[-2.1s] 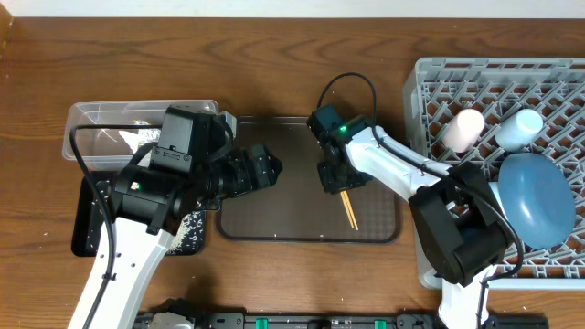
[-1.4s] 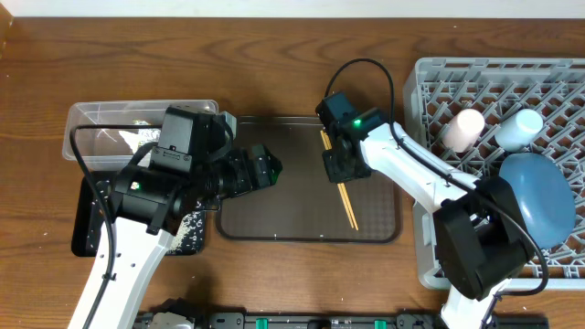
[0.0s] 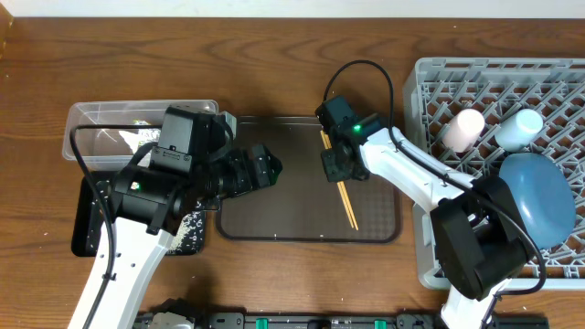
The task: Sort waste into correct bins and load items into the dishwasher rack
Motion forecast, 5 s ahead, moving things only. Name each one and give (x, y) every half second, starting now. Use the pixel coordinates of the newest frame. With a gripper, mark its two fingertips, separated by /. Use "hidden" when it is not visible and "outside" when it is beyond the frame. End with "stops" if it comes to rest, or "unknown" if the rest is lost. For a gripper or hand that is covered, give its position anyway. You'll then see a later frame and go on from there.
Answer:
wooden chopstick: (341, 180) (346, 181) (346, 181) (346, 181) (347, 181) (352, 179) (354, 181) (397, 156) (440, 165) (448, 171) (441, 172)
robot's right gripper: (338, 170)/(347, 168) (336, 179)/(348, 176) (335, 163)/(352, 160) (340, 167)/(359, 163) (345, 182)/(362, 179) (352, 181)/(355, 180) (353, 182)/(353, 182) (399, 161)/(399, 161) (446, 166)/(446, 166) (448, 167)/(448, 167) (432, 168)/(454, 169)

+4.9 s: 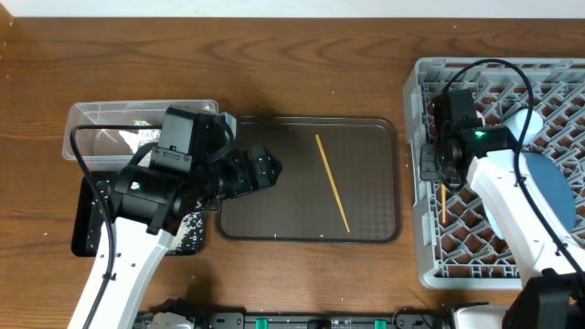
wooden chopstick: (333, 184) (333, 184) (333, 184) (333, 184) (333, 184) (333, 184) (336, 184) (341, 184) (358, 183) (395, 180) (431, 178)
robot's right gripper: (442, 168)/(444, 168) (430, 169)/(463, 170) (383, 143)/(424, 145) (362, 154)/(362, 154) (342, 163)/(342, 163) (325, 174)/(339, 172) (326, 179)/(333, 178) (329, 177)/(329, 177) (368, 164)/(368, 164) (419, 164)/(419, 164) (442, 162)/(442, 162)

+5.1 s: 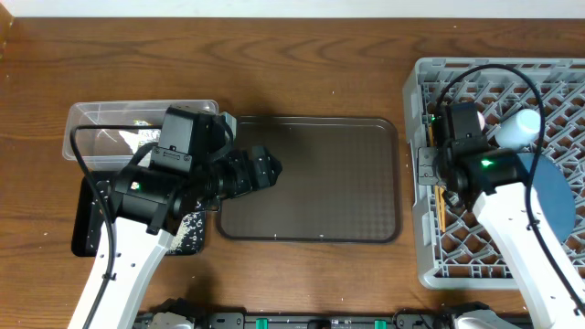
robot's right gripper: (440, 162)/(440, 162) (443, 166)/(448, 166) (433, 167)/(457, 168) (421, 135)/(473, 137) (419, 136)/(471, 138) (419, 136)/(471, 138) (455, 161)/(517, 164) (470, 180)/(532, 180) (442, 177)/(496, 173) (414, 190)/(462, 186) (415, 192)/(465, 185)

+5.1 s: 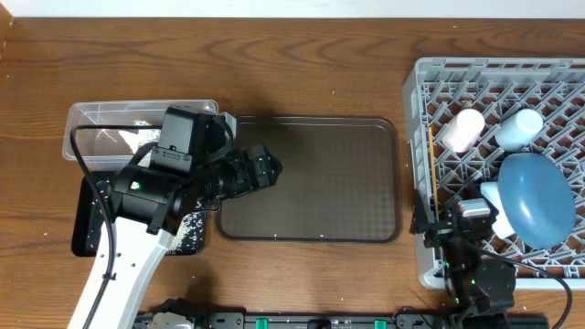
robot's left gripper: (238, 183)/(279, 166) (238, 183)/(279, 166) (238, 183)/(279, 166) (238, 183)/(279, 166) (238, 183)/(279, 166) (224, 190)/(265, 182) (197, 223)/(239, 234) (188, 250)/(228, 268) (201, 204)/(239, 220) (205, 188)/(242, 199) (215, 186)/(249, 194)

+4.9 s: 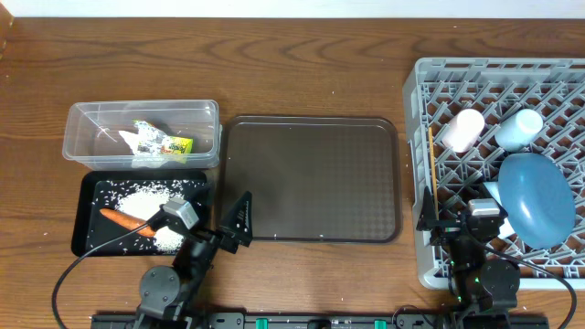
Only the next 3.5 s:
robot's left gripper: (213, 184)/(247, 193) (213, 192)/(248, 196) (187, 187)/(232, 191) (176, 187)/(223, 188) (173, 187)/(220, 187) (167, 188)/(214, 186) stops

